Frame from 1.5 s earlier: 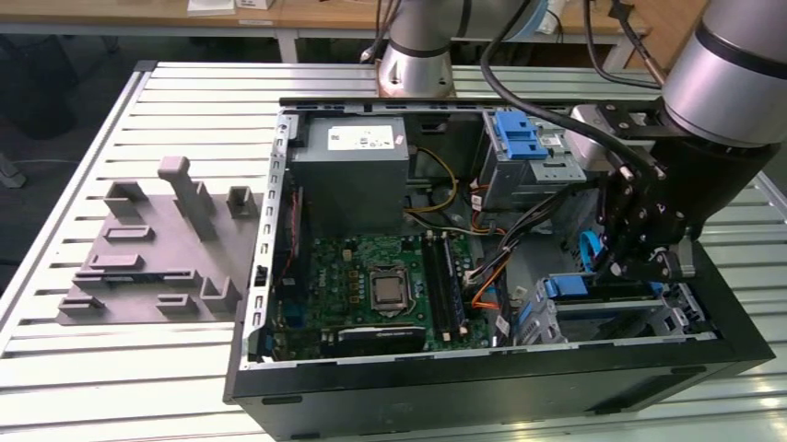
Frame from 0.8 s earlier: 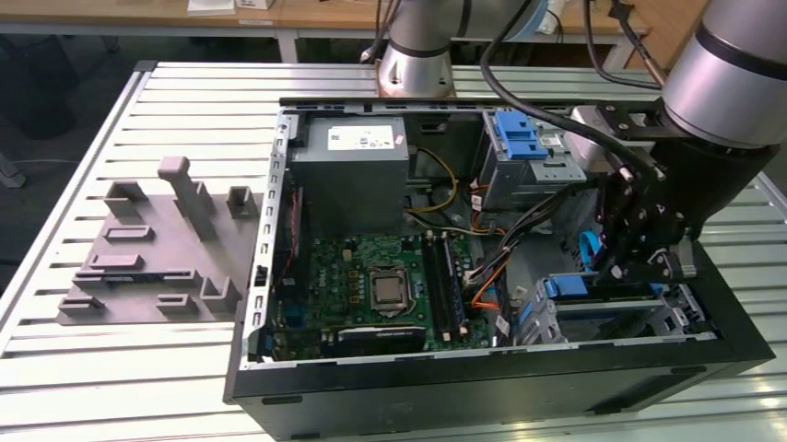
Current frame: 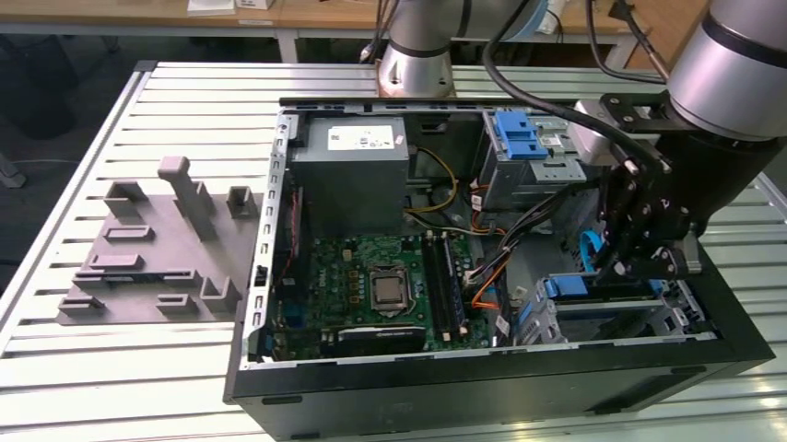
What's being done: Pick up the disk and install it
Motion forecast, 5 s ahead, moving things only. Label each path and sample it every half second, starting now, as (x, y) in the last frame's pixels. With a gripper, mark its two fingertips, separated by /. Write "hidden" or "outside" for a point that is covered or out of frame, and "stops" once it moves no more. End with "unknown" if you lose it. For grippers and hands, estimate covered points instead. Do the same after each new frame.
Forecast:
gripper: (604, 266)/(610, 277) (604, 265)/(610, 277) (604, 266)/(609, 277) (605, 270)/(607, 275) (604, 270)/(606, 275) (603, 270)/(605, 275) (601, 266)/(608, 280) (598, 257)/(612, 287) (599, 248)/(618, 290) stops

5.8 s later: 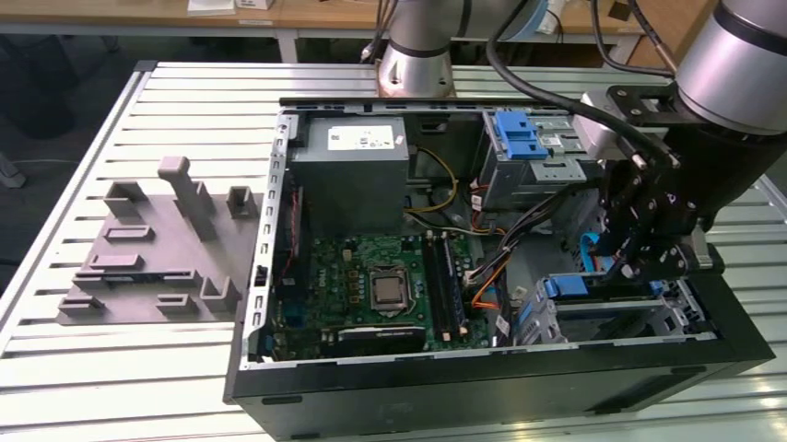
gripper: (605, 254)/(616, 279) (605, 255)/(616, 279) (608, 256)/(616, 273) (612, 251)/(620, 268) (617, 242)/(626, 260) (618, 240)/(627, 257) (619, 241)/(628, 259) (620, 247)/(628, 265) (615, 251)/(623, 269) (611, 256)/(619, 273) (613, 263)/(615, 268)

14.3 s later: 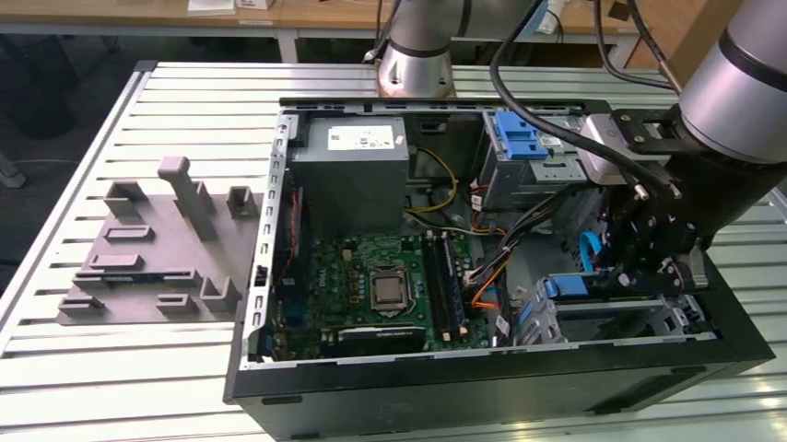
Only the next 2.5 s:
gripper: (605, 267)/(612, 283) (604, 263)/(614, 287) (605, 261)/(616, 286) (607, 259)/(618, 283) (609, 256)/(621, 281) (612, 252)/(624, 277)

